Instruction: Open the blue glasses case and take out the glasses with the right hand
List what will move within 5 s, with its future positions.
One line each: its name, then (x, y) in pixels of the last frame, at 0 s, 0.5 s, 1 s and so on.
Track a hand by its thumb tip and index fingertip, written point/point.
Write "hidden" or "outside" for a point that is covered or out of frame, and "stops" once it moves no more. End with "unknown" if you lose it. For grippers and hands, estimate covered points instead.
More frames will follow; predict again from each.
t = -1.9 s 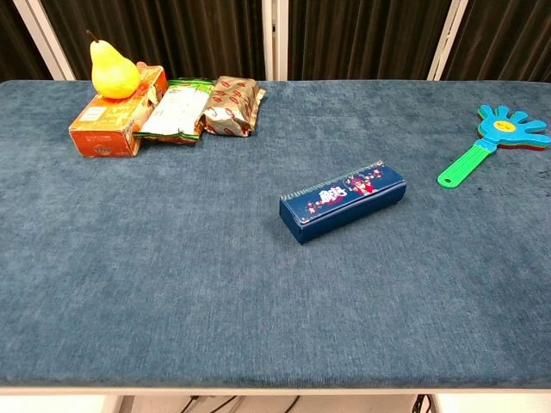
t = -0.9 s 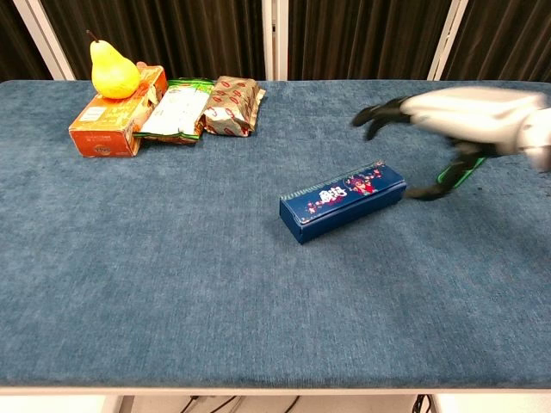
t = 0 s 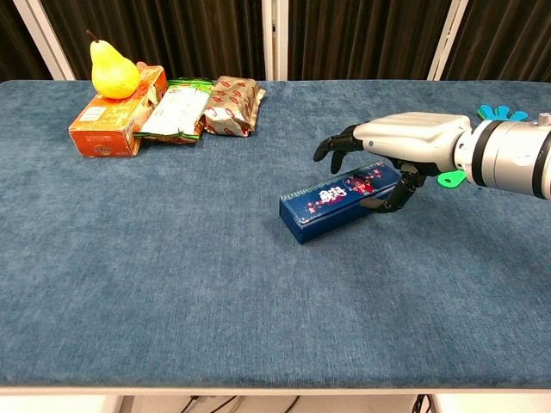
blue glasses case: (343, 201) (337, 197) (333, 196) (326, 189) (325, 189) (329, 177) (343, 161) (344, 160) (386, 165) (397, 167) (382, 177)
wire-framed glasses: hidden hidden hidden hidden hidden hidden hidden hidden (371, 161) (374, 162) (359, 166)
right robot hand: (363, 203)/(316, 159) (354, 199)/(312, 169) (339, 173)/(306, 168) (323, 168)/(283, 124) (328, 216)/(266, 138) (294, 199)/(244, 127) (306, 142)/(273, 93) (297, 141)/(262, 116) (348, 131)/(314, 110) (377, 162)/(333, 101) (336, 170)/(292, 109)

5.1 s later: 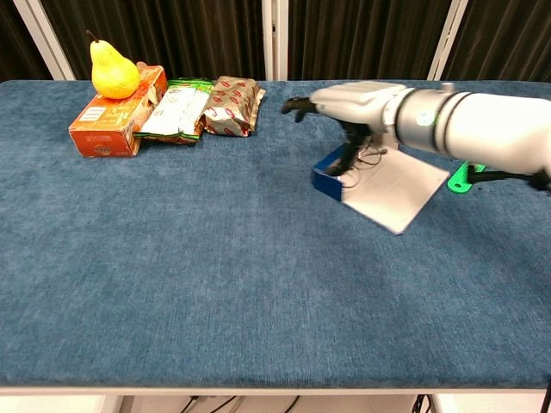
blue glasses case: (379, 179) (343, 177) (343, 177) (343, 177) (343, 177) (344, 172) (350, 156) (354, 161) (347, 177) stops
wire-framed glasses: (356, 167) (328, 158) (328, 158) (328, 158) (328, 158) (328, 152) (334, 132) (353, 162) (371, 201) stops
right robot hand: (328, 172)/(283, 111) (285, 154)/(254, 95) (334, 150)/(309, 127) (332, 147)/(315, 133) (332, 143)/(319, 134) (330, 138)/(318, 129) (338, 116)/(325, 106) (349, 121)/(336, 108) (330, 152)/(305, 103) (367, 186)/(348, 159) (378, 198)/(368, 190)

